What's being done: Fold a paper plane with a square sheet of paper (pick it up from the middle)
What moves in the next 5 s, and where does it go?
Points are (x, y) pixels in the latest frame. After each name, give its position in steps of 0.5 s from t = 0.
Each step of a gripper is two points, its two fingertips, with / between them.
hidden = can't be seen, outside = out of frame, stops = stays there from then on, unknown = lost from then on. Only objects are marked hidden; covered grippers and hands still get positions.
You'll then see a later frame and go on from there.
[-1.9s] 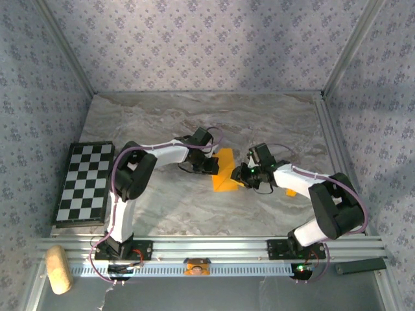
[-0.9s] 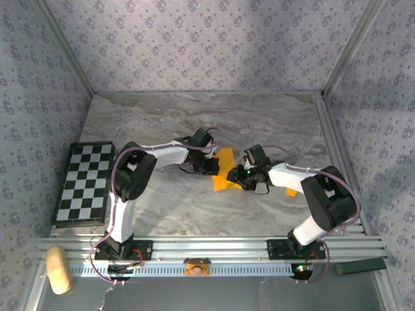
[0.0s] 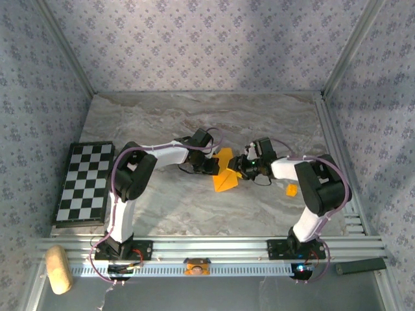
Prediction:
orange paper sheet: (224, 170) (225, 169) (226, 169) (234, 165) (243, 162) (240, 164) (236, 167) (223, 174) (217, 174) stops
robot's left gripper: (217, 175)/(217, 175) (217, 175)/(217, 175) (216, 174)/(219, 175) (201, 165)/(210, 165) (181, 157)/(193, 156) (172, 158)/(184, 156) (157, 159)/(170, 154) (143, 163)/(157, 155) (158, 166)/(170, 160) (183, 165)/(191, 160) (195, 169)/(202, 165)
robot's right gripper: (227, 167)/(232, 172) (228, 167)/(231, 170) (230, 169)/(230, 169) (239, 165)/(239, 165) (253, 159)/(253, 159) (251, 158)/(251, 158) (240, 160)/(241, 160) (209, 174)/(214, 171) (228, 158)/(231, 159) (225, 168)/(226, 169) (226, 173)/(226, 173)

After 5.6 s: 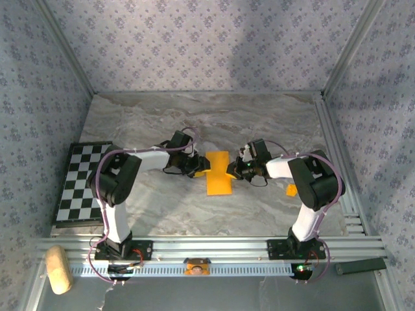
robot's right gripper: (226, 172)/(227, 173) (226, 172)/(227, 173) (226, 172)/(227, 173) (226, 172)/(227, 173) (227, 159)/(235, 163) (208, 185)/(216, 177) (206, 194)/(213, 183) (209, 189)/(213, 183) (211, 187)/(213, 185) stops

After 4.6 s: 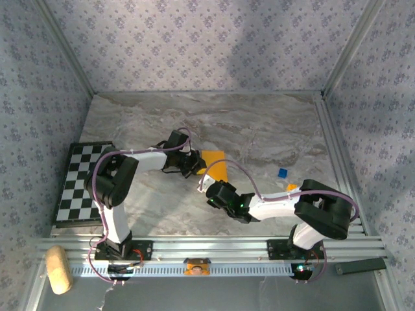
robot's left gripper: (207, 170)/(207, 170) (200, 172)/(206, 168) (187, 162)/(196, 156) (189, 159)/(196, 154) (204, 150)/(207, 148) (210, 160)/(212, 159) stops
robot's right gripper: (212, 186)/(213, 184) (213, 186)/(213, 186) (214, 183)/(214, 183) (210, 183)/(211, 183) (209, 184)/(209, 184) (209, 182)/(209, 182) (211, 181)/(211, 181) (214, 180)/(214, 180) (216, 178)/(216, 178) stops

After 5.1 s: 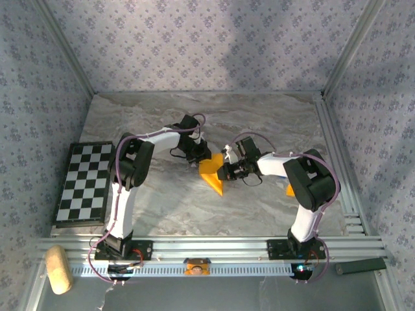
robot's left gripper: (209, 161)/(211, 161) (209, 162)/(211, 161) (209, 162)/(211, 161) (209, 162)/(211, 161) (209, 162)/(211, 161) (209, 162)/(210, 161) (209, 162)/(210, 161) (209, 162)/(210, 161) (209, 161)/(211, 160) (205, 157)/(207, 156) (207, 170)/(207, 170)

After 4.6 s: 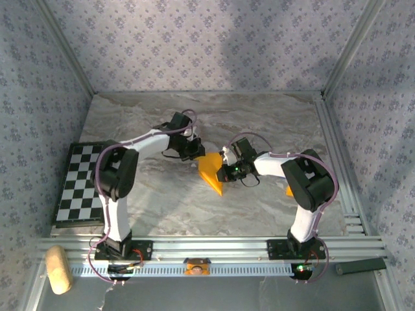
robot's left gripper: (204, 157)/(205, 156) (209, 172)/(209, 172) (210, 175)/(210, 175) stops
robot's right gripper: (217, 179)/(217, 179) (217, 178)/(217, 178) (217, 178)/(217, 178) (217, 178)/(217, 178) (217, 178)/(217, 178) (217, 178)/(217, 178) (217, 178)/(217, 178) (216, 177)/(219, 177) (216, 174)/(218, 174) (209, 186)/(209, 186) (212, 187)/(212, 187)

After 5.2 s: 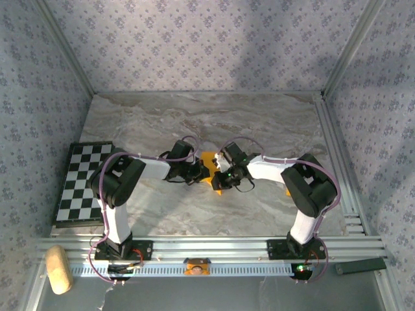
robot's right gripper: (213, 188)/(214, 188) (214, 189)/(215, 189) (211, 186)/(212, 186) (214, 191)/(215, 191) (216, 191)/(217, 191) (221, 193)/(222, 194) (211, 181)/(212, 181) (217, 186)/(217, 186) (218, 185)/(218, 185) (218, 185)/(218, 185) (214, 183)/(214, 183)

